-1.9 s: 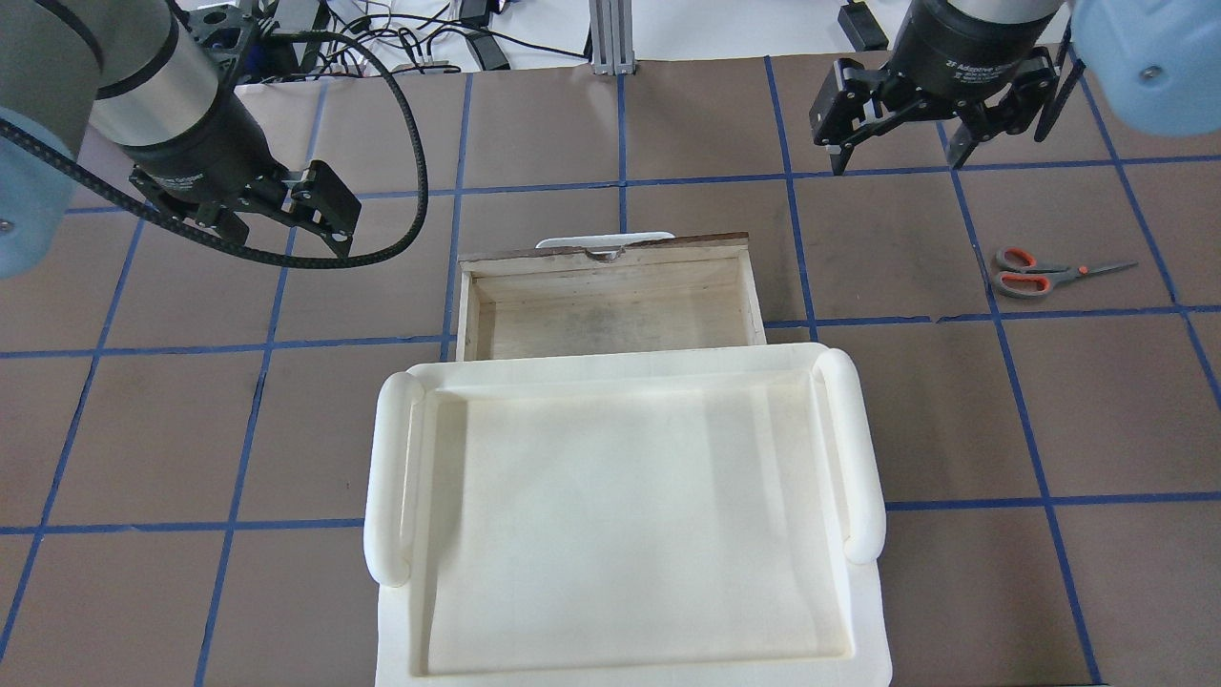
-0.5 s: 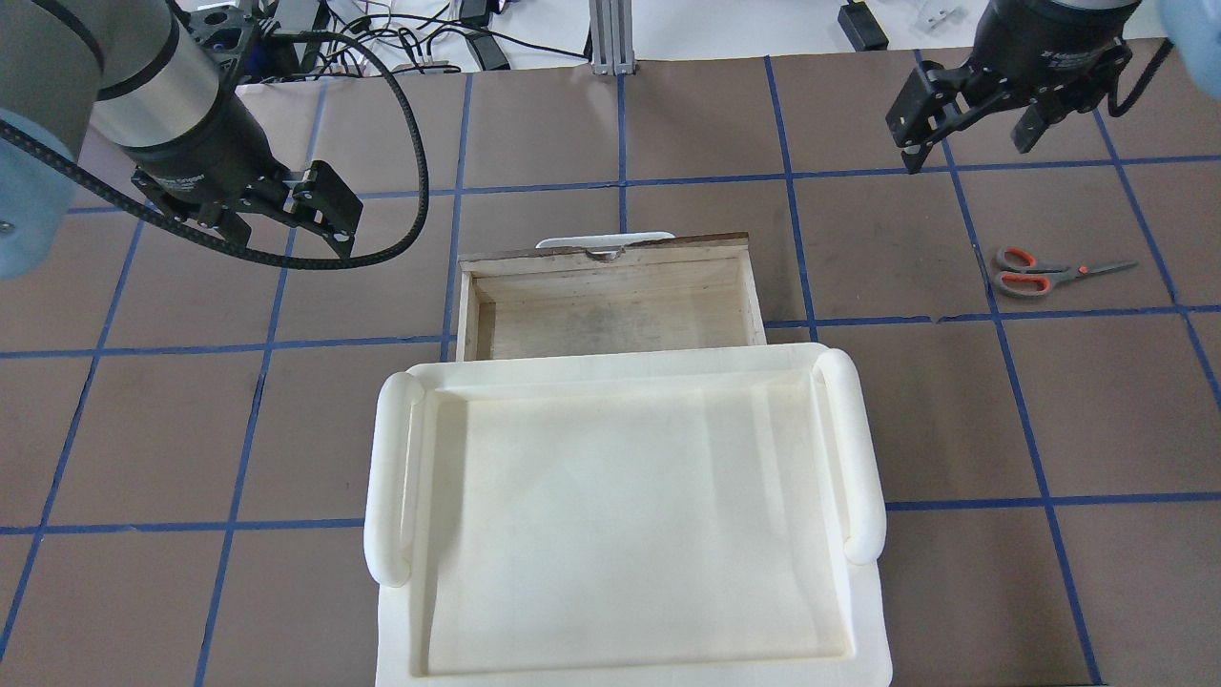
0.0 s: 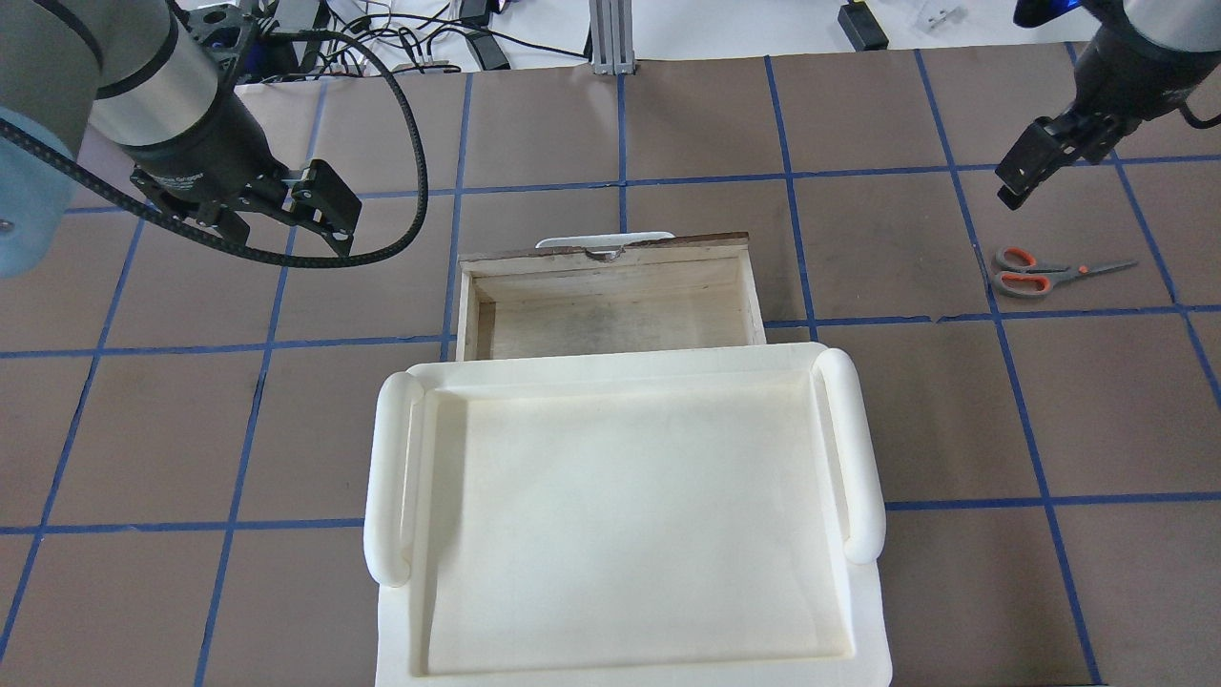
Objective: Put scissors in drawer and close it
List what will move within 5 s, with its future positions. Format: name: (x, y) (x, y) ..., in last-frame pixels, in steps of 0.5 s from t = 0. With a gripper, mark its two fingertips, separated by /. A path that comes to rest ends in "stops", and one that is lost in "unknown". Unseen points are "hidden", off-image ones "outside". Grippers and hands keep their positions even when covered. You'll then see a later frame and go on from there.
orange and grey scissors: (1057, 273) (1057, 273) (1057, 273) (1057, 273) (1057, 273) (1057, 273) (1061, 279) (1068, 250) (1076, 222) (999, 210) (848, 214)
robot's right gripper: (1009, 201)/(1083, 159) (1025, 243)/(1055, 187) (1092, 257)/(1100, 200) (1095, 286)/(1081, 230) (1083, 300)/(1064, 244) (1076, 302)/(1059, 253) (1068, 291)/(1060, 270) (1074, 280)/(1068, 261) (1099, 238)/(1092, 218) (1043, 201)/(1034, 178) (877, 213)/(870, 187)

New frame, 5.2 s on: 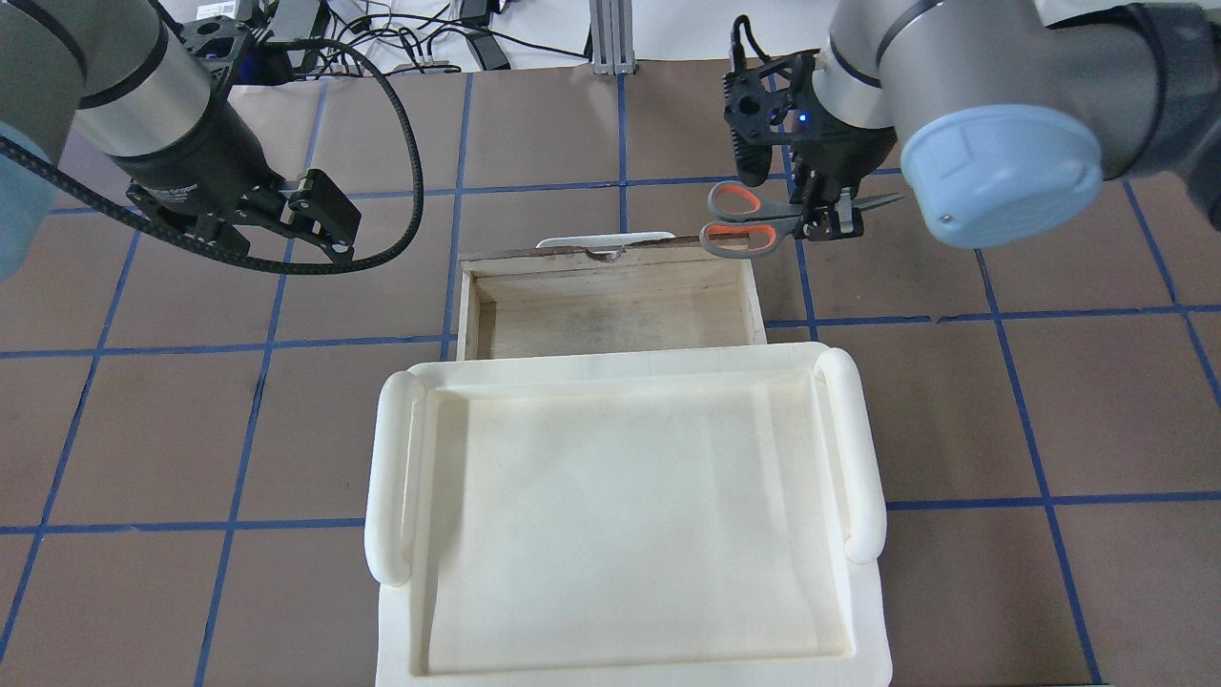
orange and grey scissors: (790, 216) (640, 275) (589, 315) (584, 321) (582, 322) (583, 327) (591, 332) stops
robot's right gripper: (805, 233)/(799, 206) (642, 289)/(637, 263) (603, 325)/(597, 301) (599, 329)/(594, 306) (598, 329)/(593, 306) (600, 335)/(594, 311) (605, 350)/(594, 301) (621, 321)/(609, 245) (698, 230)/(707, 144) (798, 179)/(835, 89) (806, 187)/(884, 123)

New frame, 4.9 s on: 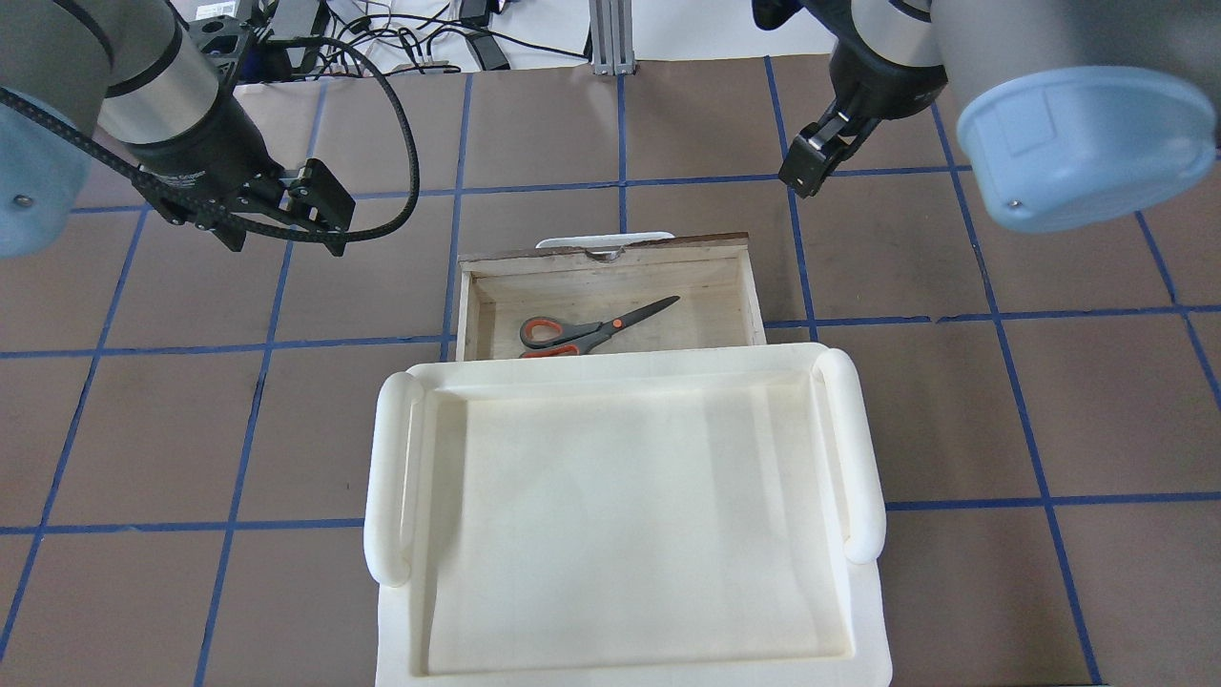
robot's left gripper: (234, 243)/(329, 247) (257, 213)/(350, 212) (336, 193)/(423, 188) (404, 195)/(484, 185) (460, 209)/(532, 197) (495, 228)/(563, 219) (497, 230)/(567, 222) (497, 244)/(567, 236) (494, 247)/(566, 238) (496, 255)/(569, 246) (495, 260)/(569, 252)
robot's right gripper: (807, 184)/(879, 114) (801, 219)/(899, 180) (783, 254)/(886, 230) (793, 242)/(904, 229) (797, 217)/(908, 204) (791, 204)/(900, 191) stops

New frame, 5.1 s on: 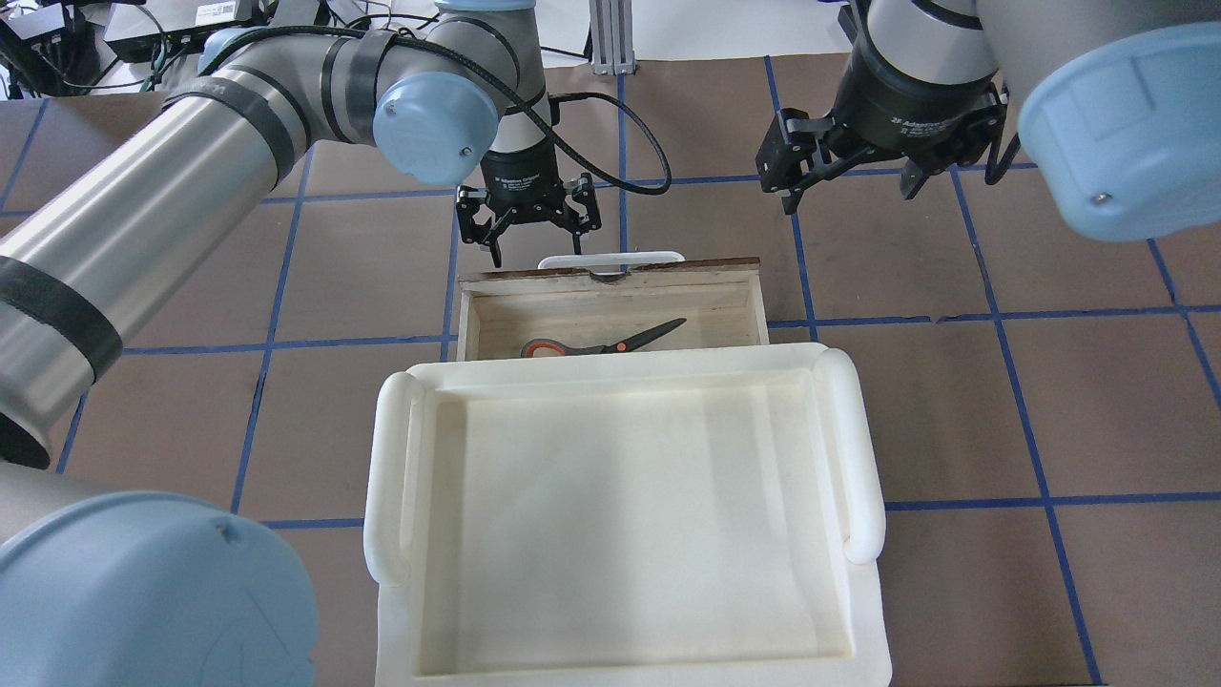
wooden drawer with white handle: (612, 328) (612, 328) (612, 335) (612, 355) (612, 376) (612, 395) hidden hidden hidden hidden hidden
robot's left gripper: (495, 260)/(569, 252) (506, 260)/(578, 250) (510, 278)/(584, 269) (507, 292)/(582, 284) (505, 312)/(582, 306) (504, 338)/(581, 331) (498, 353)/(577, 347) (494, 368)/(573, 362) (494, 381)/(574, 375) (494, 388)/(575, 382) (495, 394)/(576, 388)

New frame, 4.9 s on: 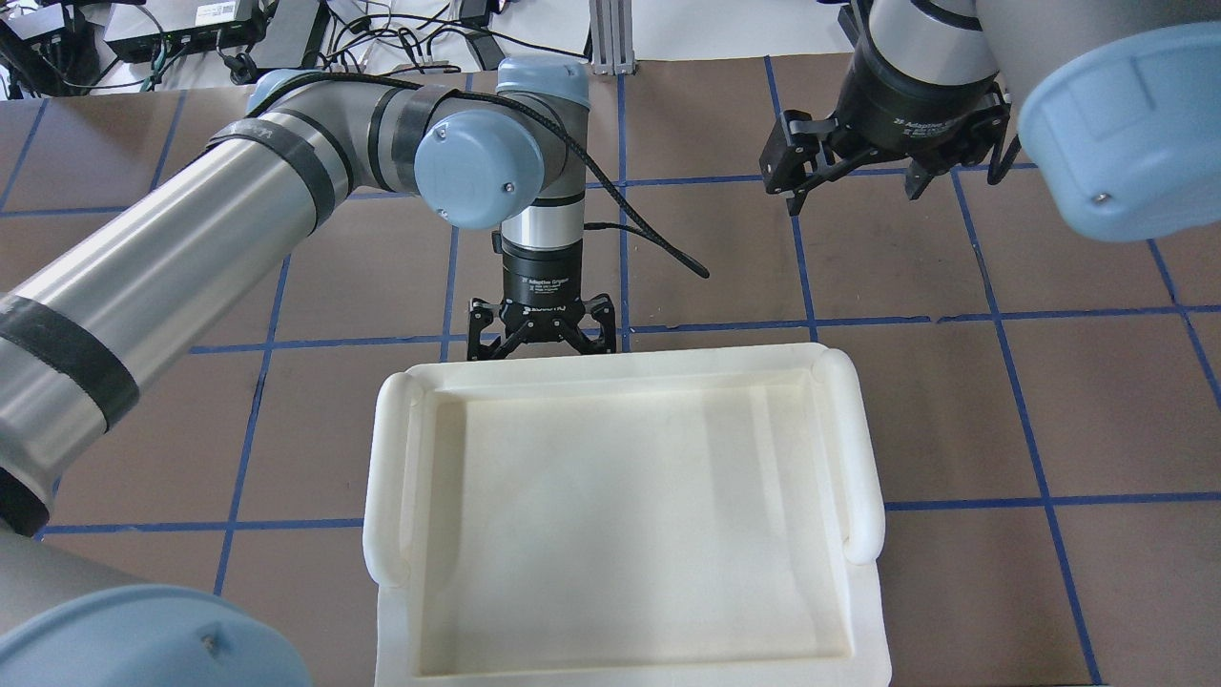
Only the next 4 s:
robot's left gripper: (495, 393)/(575, 387) (495, 398)/(577, 393) (493, 371)/(575, 364) (452, 258)/(536, 245) (326, 146)/(419, 141) (216, 127)/(316, 128) (204, 166)/(302, 170) (210, 185)/(309, 183) (207, 187)/(307, 184)

